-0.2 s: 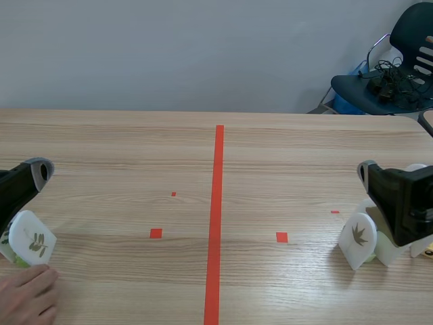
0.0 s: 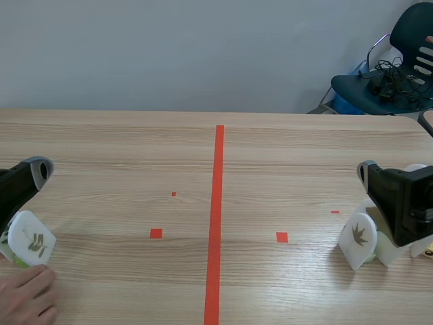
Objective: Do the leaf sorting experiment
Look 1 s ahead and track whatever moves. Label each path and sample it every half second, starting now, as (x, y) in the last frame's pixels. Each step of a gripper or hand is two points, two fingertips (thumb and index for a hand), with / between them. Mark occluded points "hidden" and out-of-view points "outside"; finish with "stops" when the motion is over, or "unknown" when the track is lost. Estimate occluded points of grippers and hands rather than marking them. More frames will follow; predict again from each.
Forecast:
human hand: (15, 275)/(45, 267) (0, 306)/(18, 297) outside
robot's left gripper: outside/(45, 167) outside/(46, 171) (2, 149)/(51, 174)

